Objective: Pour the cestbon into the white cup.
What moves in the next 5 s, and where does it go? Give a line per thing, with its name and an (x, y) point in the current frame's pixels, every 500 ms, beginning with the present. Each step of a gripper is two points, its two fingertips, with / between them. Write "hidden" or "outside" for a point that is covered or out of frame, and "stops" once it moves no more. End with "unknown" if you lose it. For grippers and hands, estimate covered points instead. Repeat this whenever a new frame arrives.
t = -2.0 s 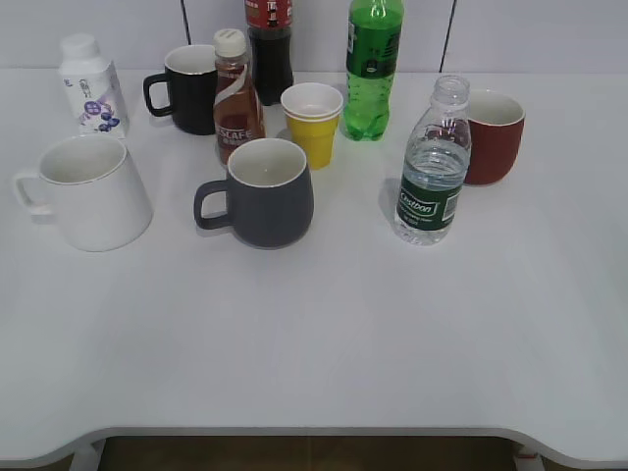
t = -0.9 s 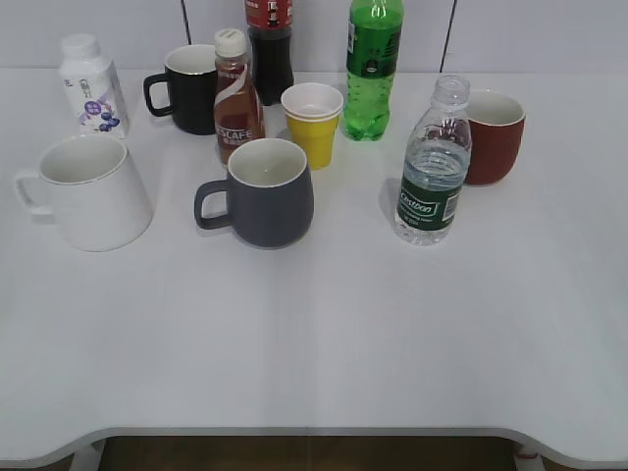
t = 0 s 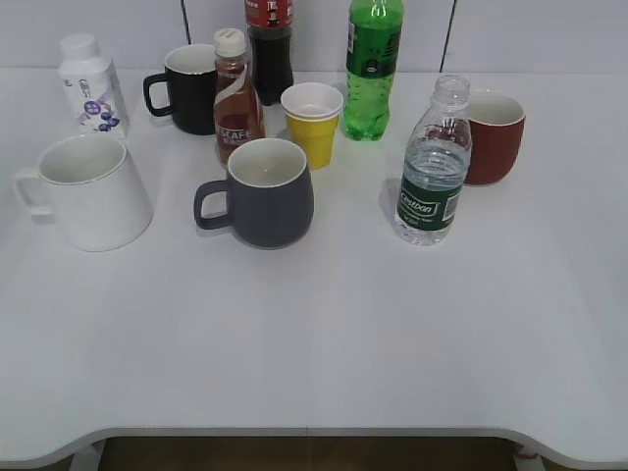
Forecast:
white mug: (89, 192) (89, 192) (89, 192) (89, 192) (89, 190) (94, 184) (92, 175) (75, 157) (58, 138) (67, 139) (117, 183)
robot's left gripper: outside outside outside outside/(19, 225) outside/(26, 184) (30, 172)/(48, 174) (43, 170)/(47, 170) (9, 107)/(13, 108) outside outside (51, 138)/(55, 139)
robot's right gripper: outside outside outside outside outside outside outside outside outside (476, 197)/(525, 177) (414, 201)/(468, 189)

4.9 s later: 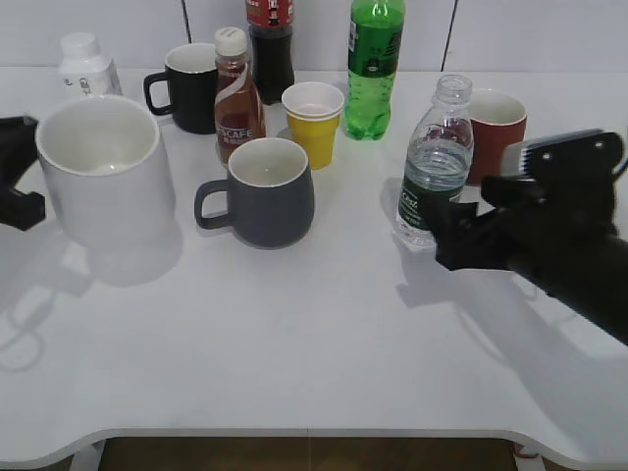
white mug: (106, 173) (153, 213) (192, 219) (231, 225) (238, 228) (245, 230) (250, 230) (251, 225) (208, 207) (160, 186) (127, 173)
Cestbon water bottle: (434, 165) (435, 159) (389, 123) (345, 88) (345, 77) (345, 66) (347, 67) (350, 79) (384, 76) (422, 70) (448, 71)
robot's left gripper: (35, 129)/(39, 130) (92, 164)/(95, 166) (145, 171)/(149, 173) (171, 172)/(174, 174) (185, 178)/(188, 181) (187, 173)/(190, 176) (187, 173)/(190, 176) (188, 171)/(191, 173) (108, 93)/(112, 94) (54, 119)/(57, 119) (68, 160)/(72, 160)
robot's right gripper: (428, 202)/(484, 189) (394, 182)/(431, 174) (354, 136)/(383, 94) (341, 116)/(348, 59) (345, 90)/(345, 32) (349, 63)/(345, 4) (356, 46)/outside (350, 97)/(360, 40) (350, 59)/(392, 34) (407, 96)/(443, 77) (403, 102)/(439, 83)

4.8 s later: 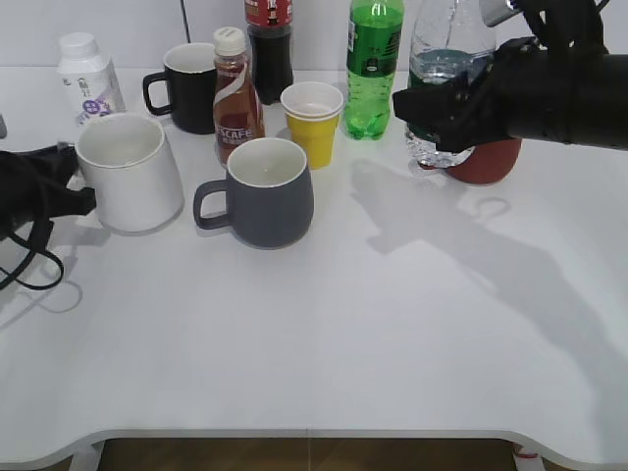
Cestbon water bottle: (448, 67) (447, 79) (445, 90) (441, 106) (432, 125) (423, 144) (418, 155) stops
robot's left gripper: (67, 155)/(70, 155) (68, 167)/(74, 167) (53, 166)/(77, 168) (34, 203)/(59, 206) (33, 189)/(59, 193) (27, 184)/(54, 188) outside outside outside stops
robot's right gripper: (403, 102)/(439, 82) (401, 110)/(436, 91) (402, 107)/(437, 91) (393, 162)/(425, 152) (388, 182)/(420, 168) (382, 178)/(422, 159) (450, 32)/(509, 3) outside outside outside outside

